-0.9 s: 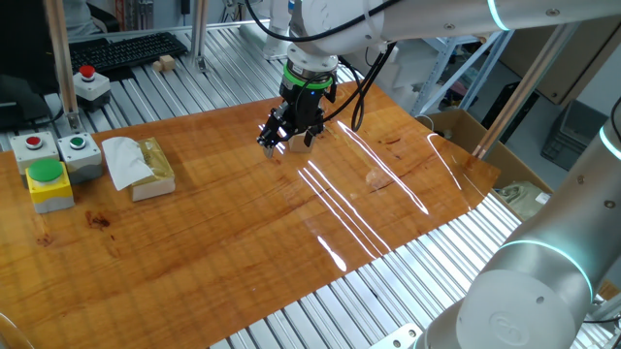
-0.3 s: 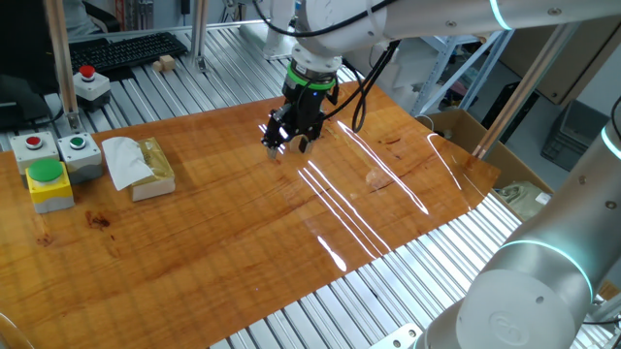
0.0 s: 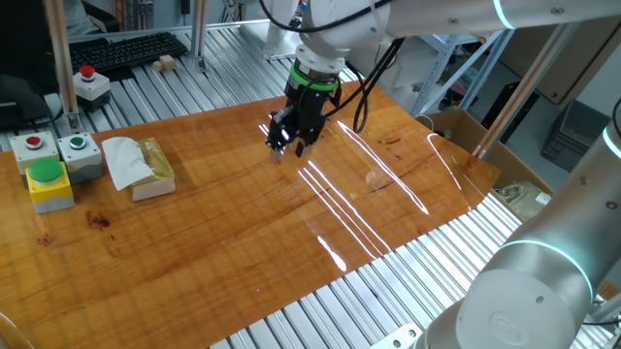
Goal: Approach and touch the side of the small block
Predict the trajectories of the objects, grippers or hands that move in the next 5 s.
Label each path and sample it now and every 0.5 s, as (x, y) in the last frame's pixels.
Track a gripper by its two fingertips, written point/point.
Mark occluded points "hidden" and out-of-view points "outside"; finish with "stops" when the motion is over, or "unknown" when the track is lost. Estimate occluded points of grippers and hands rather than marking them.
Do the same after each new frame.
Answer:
gripper: (274, 159)/(295, 156) (279, 161)/(283, 160) (272, 163)/(272, 163) (262, 160)/(262, 160) (258, 151)/(258, 151) (264, 144)/(264, 144) (272, 140)/(272, 140) stops

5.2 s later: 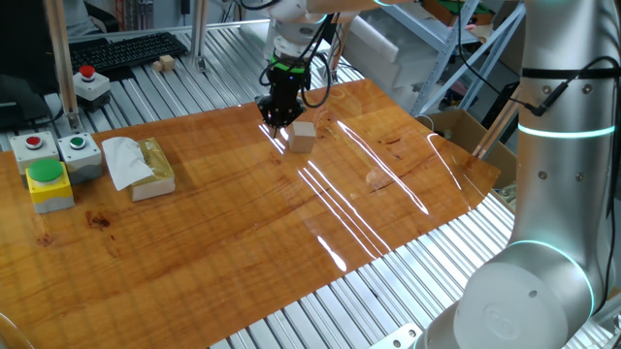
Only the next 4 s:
gripper: (273, 138)/(273, 138) (273, 137)/(273, 137) (277, 134)/(277, 134) (281, 132)/(281, 132) (285, 132)/(285, 132) (298, 131)/(298, 131) (290, 127)/(290, 127) (281, 126)/(281, 126) (281, 128)/(281, 128)

